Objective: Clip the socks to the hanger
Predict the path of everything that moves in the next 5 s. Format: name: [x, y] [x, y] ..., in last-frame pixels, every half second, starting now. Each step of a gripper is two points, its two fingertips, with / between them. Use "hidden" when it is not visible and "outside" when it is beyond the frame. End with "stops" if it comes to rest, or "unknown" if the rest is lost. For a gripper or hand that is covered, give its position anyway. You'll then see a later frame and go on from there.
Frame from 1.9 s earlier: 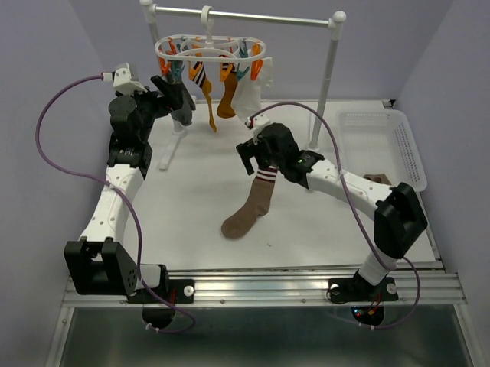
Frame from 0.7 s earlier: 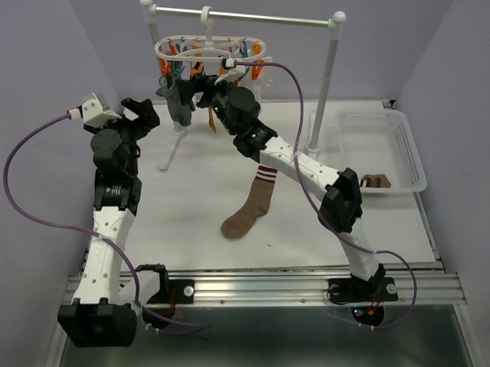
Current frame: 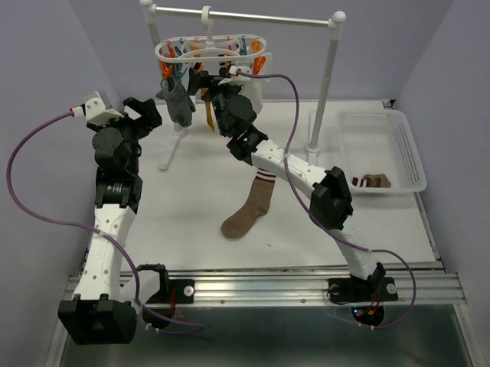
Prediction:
robot's left gripper: [126, 112]/[151, 99] [132, 111]/[157, 100] [150, 92]/[171, 81] [150, 75]/[170, 63] [146, 72]/[167, 59] [147, 73]/[168, 60] [147, 72]/[168, 59] [147, 72]/[168, 59] [147, 72]/[168, 59] [147, 72]/[169, 60] [157, 76]/[180, 68]
robot's right gripper: [189, 68]/[217, 69] [204, 87]/[233, 79] [250, 62]/[279, 58] [251, 57]/[279, 54] [248, 67]/[274, 66] [255, 67]/[283, 64] [250, 59]/[277, 56] [248, 56]/[266, 55] [251, 55]/[263, 54] [253, 55]/[259, 55] [253, 55]/[258, 55]

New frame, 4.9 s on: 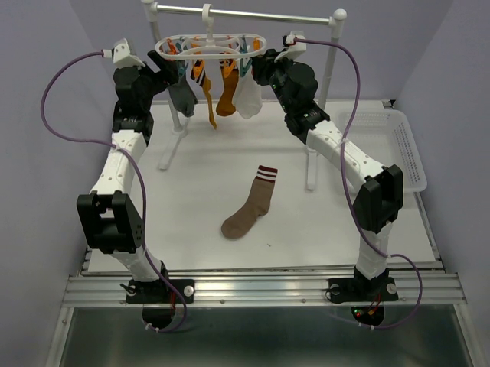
brown sock with striped cuff: [253, 205] [253, 205] [253, 205] [253, 205] [253, 205] [253, 206] [251, 206] [249, 203] [248, 179] [249, 155] [251, 140]
robot's left gripper: [152, 73]/[174, 63] [159, 101]/[183, 101] [235, 149]/[252, 155] [246, 151]/[265, 157] [248, 169]/[266, 176] [250, 173]/[264, 177] [251, 176]/[260, 179] [259, 175]/[259, 175] [255, 157]/[255, 157] [251, 125]/[251, 125] [254, 111]/[254, 111]

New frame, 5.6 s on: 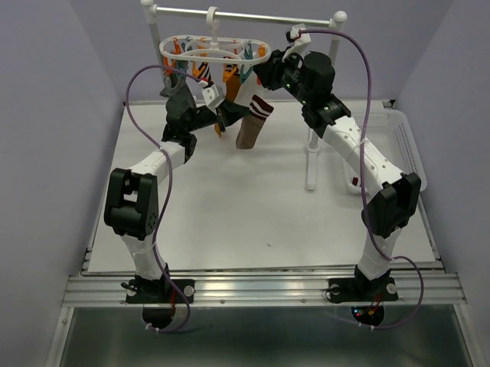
brown sock with striped cuff: [253, 122] [256, 117] [257, 115] [257, 116] [256, 115] [255, 114] [253, 113] stops
robot's left gripper: [250, 110]/[250, 110] [251, 102]/[251, 102] [252, 101]/[252, 101] [253, 104]/[253, 104] [252, 96]/[252, 96] [251, 96]/[251, 96] [247, 92]/[247, 92] [248, 97]/[248, 97] [246, 96]/[246, 96] stops

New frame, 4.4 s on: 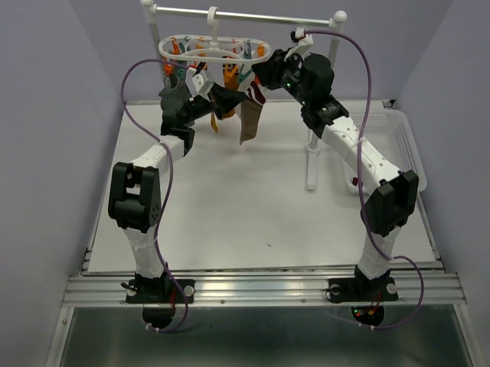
robot's left gripper: [246, 94]/[246, 94] [246, 94]/[246, 94] [247, 93]/[247, 93] [248, 95]/[248, 95] [248, 93]/[248, 93] [248, 91]/[248, 91] [247, 89]/[247, 89] [247, 87]/[247, 87] [248, 88]/[248, 88] [249, 88]/[249, 88] [243, 85]/[256, 102]
robot's right gripper: [253, 66]/[258, 65] [252, 65]/[257, 64] [252, 64]/[257, 63] [253, 61]/[257, 61] [253, 62]/[258, 61] [249, 68]/[253, 67] [251, 67]/[256, 66] [252, 66]/[257, 65] [252, 65]/[257, 65] [245, 67]/[267, 65] [250, 76]/[273, 73]

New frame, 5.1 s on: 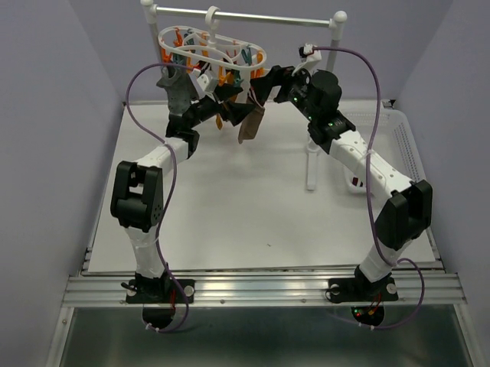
brown sock with striped cuff: [253, 117] [255, 113] [256, 111] [257, 111] [258, 110] stops
brown sock with striped cuff: [372, 181] [372, 181] [372, 181] [372, 181] [370, 177] [367, 169] [298, 145] [283, 146] [261, 175] [244, 194] [243, 194]
robot's left gripper: [243, 88]/[255, 105] [234, 98]/[249, 113] [205, 117]/[227, 125] [192, 129]/[216, 133] [186, 125]/[211, 128] [183, 110]/[208, 115] [187, 116]/[210, 115] [164, 142]/[187, 135] [161, 153]/[183, 144] [160, 161]/[182, 152] [193, 178]/[213, 172]
robot's right gripper: [252, 79]/[274, 75] [257, 95]/[279, 83] [304, 144]/[329, 144] [360, 161]/[383, 171] [377, 179]/[381, 181] [382, 148]/[382, 148] [305, 123]/[305, 123] [266, 135]/[266, 135] [249, 165]/[250, 164] [227, 183]/[242, 173] [245, 198]/[263, 193]

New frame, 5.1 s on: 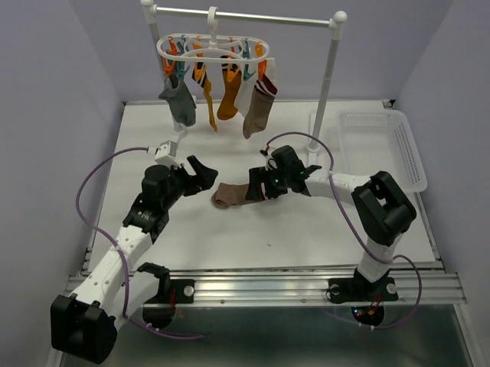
brown sock with striped cuff: [243, 194] [262, 189] [262, 189] [262, 189] [262, 189] [262, 189] [263, 189] [244, 188] [236, 187] stops
robot's left gripper: [196, 177]/[216, 171] [201, 180]/[222, 175] [206, 185]/[226, 180] [216, 188]/[224, 187] [209, 192]/[209, 192] [211, 183]/[220, 181] [227, 191]/[227, 191] [206, 191]/[206, 191] [185, 188]/[207, 184] [189, 141]/[215, 140] [220, 105]/[244, 117]
robot's right gripper: [246, 198]/[264, 194] [272, 184]/[292, 186] [273, 185]/[293, 185] [273, 186]/[293, 186] [271, 190]/[291, 187] [269, 192]/[288, 188] [269, 191]/[289, 187] [262, 197]/[281, 191] [255, 187]/[272, 177] [264, 131]/[287, 118] [284, 113]/[310, 107]

